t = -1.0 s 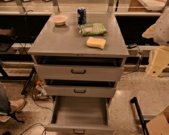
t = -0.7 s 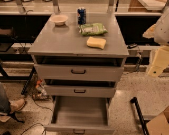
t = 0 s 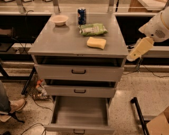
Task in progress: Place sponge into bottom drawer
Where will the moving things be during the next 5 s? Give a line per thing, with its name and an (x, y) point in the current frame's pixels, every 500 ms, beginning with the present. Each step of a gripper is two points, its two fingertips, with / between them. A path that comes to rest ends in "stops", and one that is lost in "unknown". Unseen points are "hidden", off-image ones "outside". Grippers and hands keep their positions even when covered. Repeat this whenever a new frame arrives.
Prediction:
yellow sponge: (96, 43) (96, 43) (96, 43) (96, 43) (97, 42) (97, 41) (97, 41) (98, 41) (99, 41) (96, 55) (92, 69)
robot gripper: (129, 59)/(130, 53) (120, 52)/(122, 47) (108, 50)/(110, 45) (101, 49)/(103, 43) (98, 48)/(100, 42) (97, 47)/(99, 41) (97, 45)/(98, 41) (98, 46)/(100, 41) (100, 46)/(101, 41) (96, 60)/(98, 55) (93, 74)/(94, 69)

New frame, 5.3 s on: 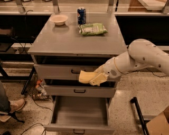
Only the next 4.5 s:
yellow sponge: (90, 78) (89, 83) (87, 96) (88, 97) (89, 98) (91, 101) (91, 105) (92, 108) (95, 110) (100, 113)
robot gripper: (91, 83)/(92, 78) (89, 88)/(91, 83) (87, 101)/(88, 96) (88, 102)/(89, 98) (90, 103)/(90, 99) (90, 105)/(91, 101) (91, 109)/(92, 105) (91, 112)/(92, 108) (91, 112)/(91, 109) (89, 112)/(90, 110)

